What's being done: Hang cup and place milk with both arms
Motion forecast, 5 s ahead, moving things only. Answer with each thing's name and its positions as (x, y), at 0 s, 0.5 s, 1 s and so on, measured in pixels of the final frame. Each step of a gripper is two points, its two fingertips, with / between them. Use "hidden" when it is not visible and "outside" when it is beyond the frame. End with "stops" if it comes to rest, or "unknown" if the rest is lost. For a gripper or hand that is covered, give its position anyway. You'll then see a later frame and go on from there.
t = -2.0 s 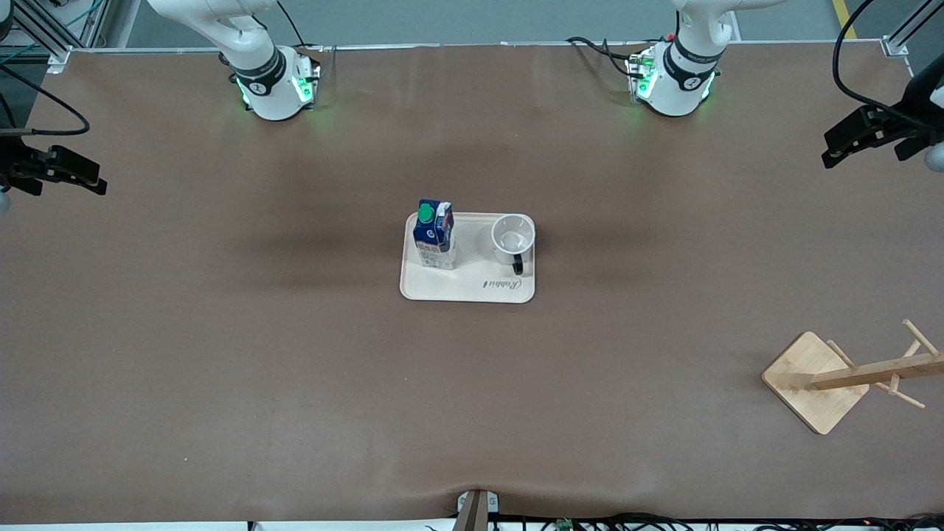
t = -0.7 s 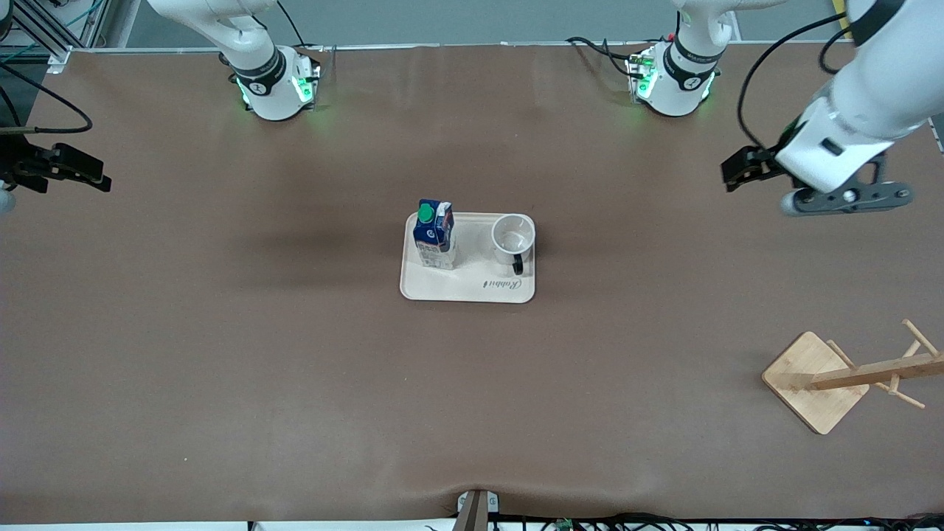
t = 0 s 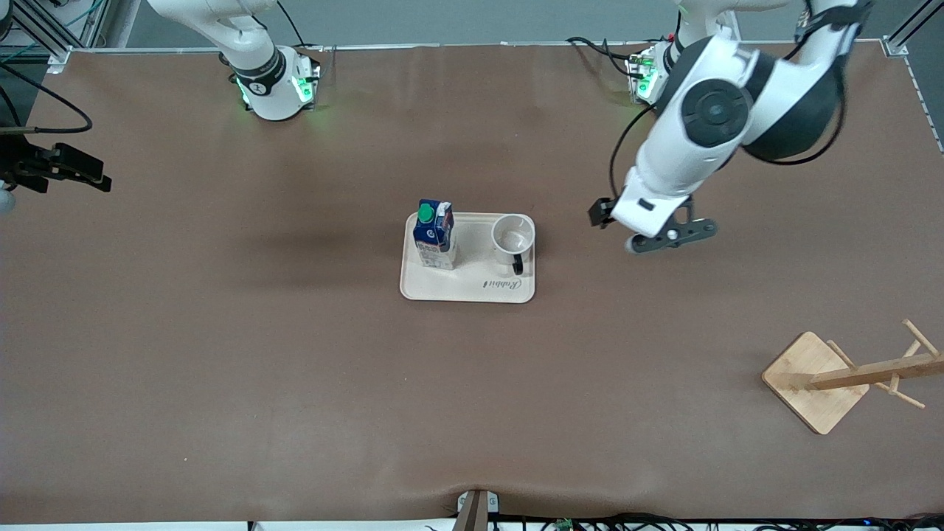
white smiley cup with black handle: (513, 239) (513, 239) (513, 239) (513, 239) (513, 239) (514, 240) (526, 253) (558, 261) (657, 254) (746, 250) (799, 245)
robot's left gripper: (605, 223)/(653, 212) (557, 231)/(598, 220) (533, 230)/(572, 221) (525, 234)/(562, 224) (517, 232)/(551, 223) (527, 233)/(533, 231) (522, 243)/(525, 242) (577, 252)/(580, 251) (688, 247)/(692, 247) (781, 248)/(785, 248) (837, 242)/(842, 243)
robot's right gripper: (49, 187)/(108, 186) (52, 193)/(111, 192) (69, 214)/(127, 212) (88, 221)/(145, 218) (103, 234)/(156, 230) (125, 259)/(171, 258) (162, 258)/(206, 260) (253, 250)/(299, 249) (329, 260)/(372, 254) (384, 243)/(427, 237) (399, 236)/(442, 232)

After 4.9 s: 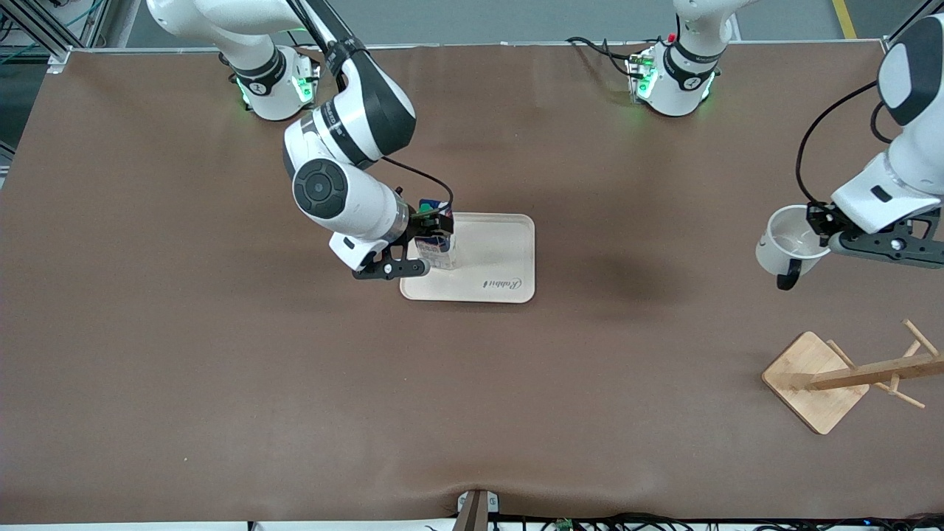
blue and white milk carton: (435, 236) (435, 236) (435, 236) (435, 236) (435, 236) (435, 236) (428, 253) (377, 265) (265, 265) (204, 269) (205, 267)
white smiley cup with black handle: (791, 243) (824, 251) (857, 258) (875, 275) (881, 281) (892, 286) (897, 288) (901, 289) (907, 291) (909, 296) (906, 299)
robot's left gripper: (823, 243)/(827, 243) (869, 242)/(874, 243) (897, 256)/(901, 258) (913, 283)/(918, 284) (919, 286)/(923, 288) (930, 291)/(934, 293) (937, 296)/(941, 298) outside outside stops
robot's right gripper: (401, 237)/(444, 233) (400, 230)/(442, 228) (406, 220)/(448, 221) (406, 224)/(449, 224) (410, 218)/(452, 217) (412, 221)/(446, 220) (417, 230)/(441, 232) (363, 247)/(387, 250) (230, 254)/(256, 258) (162, 258)/(187, 259) (175, 258)/(197, 258)

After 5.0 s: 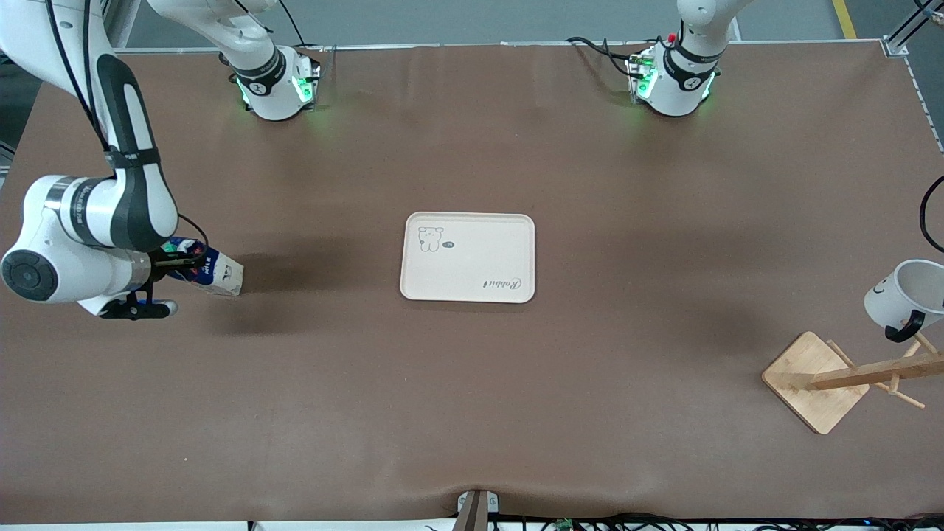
white smiley cup with black handle: (906, 299) (904, 307) (881, 351) (880, 351) (879, 351) (881, 346) (886, 337) stops
robot's left gripper: outside outside (924, 293)/outside (877, 266)/(940, 277) (848, 250)/(911, 250) (834, 243)/(897, 239) (837, 243)/(899, 239) (836, 243)/(899, 238) (840, 236)/(904, 231) (827, 210)/(897, 205) (814, 189)/(881, 184)
robot's right gripper: (175, 258)/(197, 258) (178, 253)/(200, 252) (173, 249)/(211, 248) (147, 254)/(193, 252) (62, 290)/(121, 289) (12, 291)/(82, 289) (47, 223)/(109, 219) (46, 206)/(106, 203) (30, 200)/(93, 198) stops

